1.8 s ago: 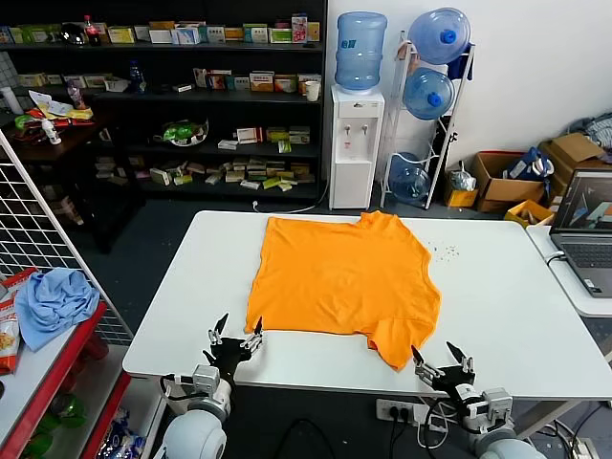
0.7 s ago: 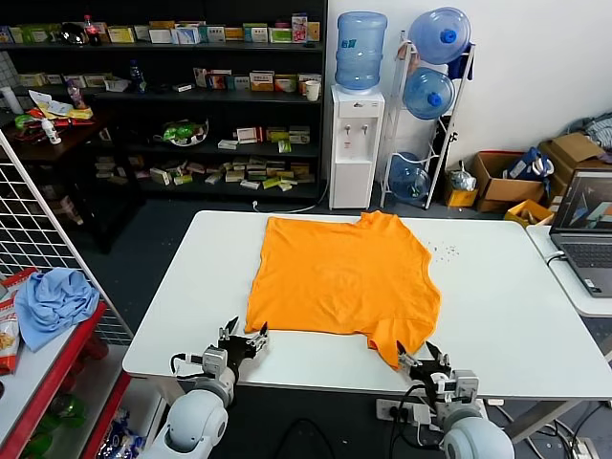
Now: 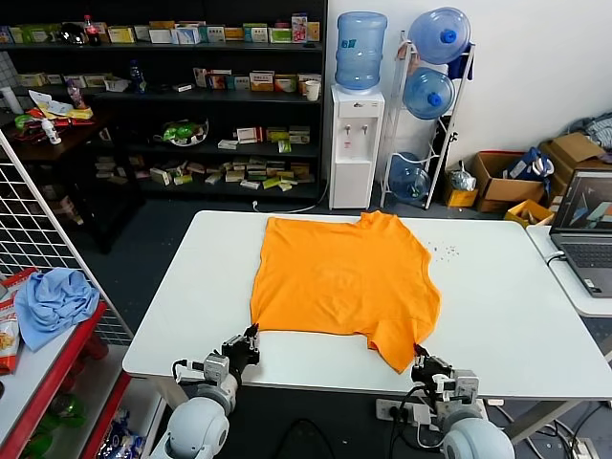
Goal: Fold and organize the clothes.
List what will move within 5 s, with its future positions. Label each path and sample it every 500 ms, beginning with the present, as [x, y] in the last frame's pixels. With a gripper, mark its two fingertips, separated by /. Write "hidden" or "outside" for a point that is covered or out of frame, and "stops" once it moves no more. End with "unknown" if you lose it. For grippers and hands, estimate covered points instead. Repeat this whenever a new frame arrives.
orange T-shirt: [349, 283] [350, 291] [355, 294] [358, 294] [357, 285] [357, 283] [357, 284] [357, 284] [357, 284] [360, 295] [362, 310]
robot's left gripper: [255, 323]/[257, 324] [254, 326]/[256, 327] [254, 333]/[256, 334] [268, 314]/[270, 315] [268, 301]/[270, 302] [265, 293]/[274, 297] [248, 302]/[276, 311] [249, 315]/[280, 321] [257, 320]/[270, 322] [258, 326]/[260, 326] [258, 346]/[260, 347]
robot's right gripper: [419, 347]/[416, 347] [437, 351]/[434, 351] [457, 352]/[454, 353] [457, 324]/[454, 324] [454, 305]/[451, 305] [445, 293]/[434, 295] [461, 315]/[429, 322] [463, 333]/[435, 338] [455, 341]/[449, 342] [465, 346]/[462, 347] [472, 365]/[469, 366]

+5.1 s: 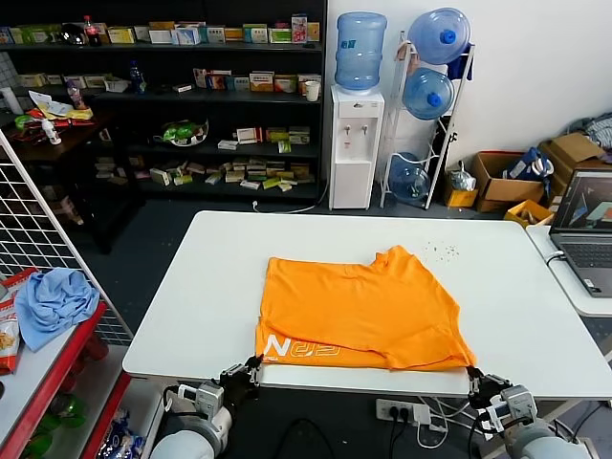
orange T-shirt: [362, 315] [362, 315] [362, 316] [362, 316] [362, 316] [362, 316] [361, 315] [356, 315] [353, 321] [354, 333] [362, 339]
robot's left gripper: [258, 352]/[263, 354] [247, 346]/[272, 354] [248, 300]/[281, 310] [259, 270]/[289, 276] [263, 255]/[291, 259] [264, 262]/[292, 265] [273, 271]/[284, 272] [272, 273]/[273, 273] [258, 279]/[260, 279] [258, 313]/[261, 313] [250, 325]/[269, 330]
robot's right gripper: [473, 368]/[466, 370] [486, 348]/[456, 355] [479, 296]/[444, 301] [456, 264]/[425, 267] [442, 261]/[413, 263] [426, 266]/[405, 267] [413, 265]/[408, 265] [416, 260]/[414, 260] [433, 276]/[430, 276] [450, 323]/[447, 324] [460, 337]/[441, 343]

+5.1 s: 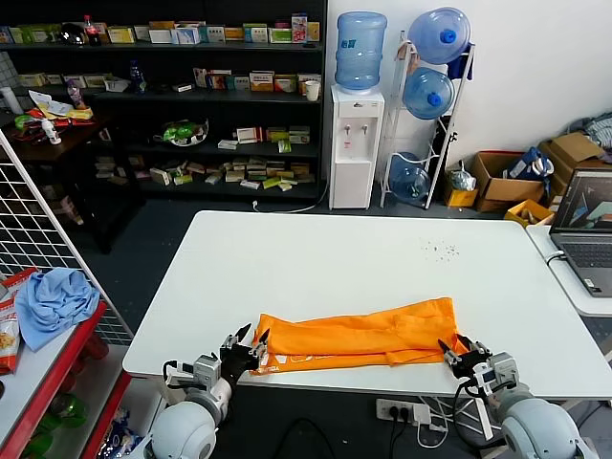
orange T-shirt: [363, 339] [363, 339] [364, 339] [347, 335] [290, 321] [281, 318] [299, 319] [307, 322] stops
robot's left gripper: [249, 325]/[271, 331] [247, 337]/[278, 340] [259, 340]/[271, 340] [258, 334]/[261, 334] [191, 296]/[194, 296] [206, 286]/[208, 286] [282, 297]/[285, 297] [327, 302]/[339, 302] [282, 296]/[313, 294] [244, 302]/[275, 305] [245, 306]/[274, 311]
robot's right gripper: [461, 338]/[439, 344] [466, 337]/[431, 348] [460, 334]/[425, 346] [458, 331]/[422, 342] [459, 312]/[423, 321] [461, 304]/[424, 313] [462, 306]/[425, 313] [454, 304]/[417, 311] [449, 305]/[413, 314] [449, 308]/[413, 317] [452, 310]/[416, 319]

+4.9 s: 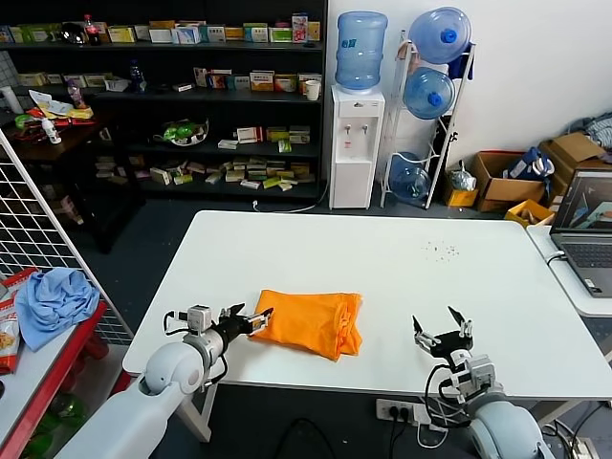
orange T-shirt: [309, 322] [309, 322] [312, 322] [294, 319] [228, 304] [152, 287] [103, 272] [136, 280] [178, 295] [234, 301] [301, 307]
robot's left gripper: [244, 306]/[274, 310] [249, 312]/[276, 317] [264, 316]/[275, 318] [254, 315]/[257, 315] [187, 307]/[190, 308] [108, 275]/[112, 276] [71, 241]/[74, 243] [121, 265]/[124, 267] [196, 286]/[200, 287] [269, 296]/[272, 296] [342, 301]/[345, 301]
robot's right gripper: [451, 310]/[416, 319] [451, 308]/[415, 317] [450, 309]/[414, 318] [446, 307]/[409, 316] [427, 302]/[391, 312] [414, 297]/[379, 309] [412, 299]/[376, 309] [413, 308]/[378, 319] [423, 308]/[388, 319] [437, 311]/[401, 321] [452, 309]/[416, 317]

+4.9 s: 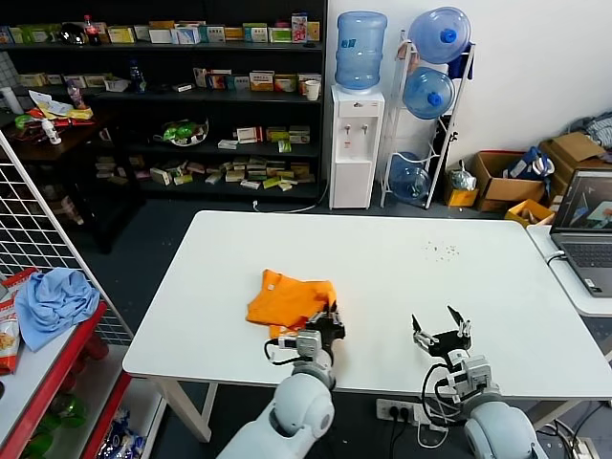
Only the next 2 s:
orange T-shirt: [292, 306] [339, 312] stops
robot's left gripper: [328, 301]/[332, 301] [366, 295]/[383, 295] [316, 292]/[353, 300] [241, 298]/[277, 311] [216, 294]/[253, 306]
robot's right gripper: [450, 309]/[414, 317] [455, 306]/[419, 314] [465, 304]/[428, 310] [473, 300]/[435, 305] [475, 295]/[436, 301]

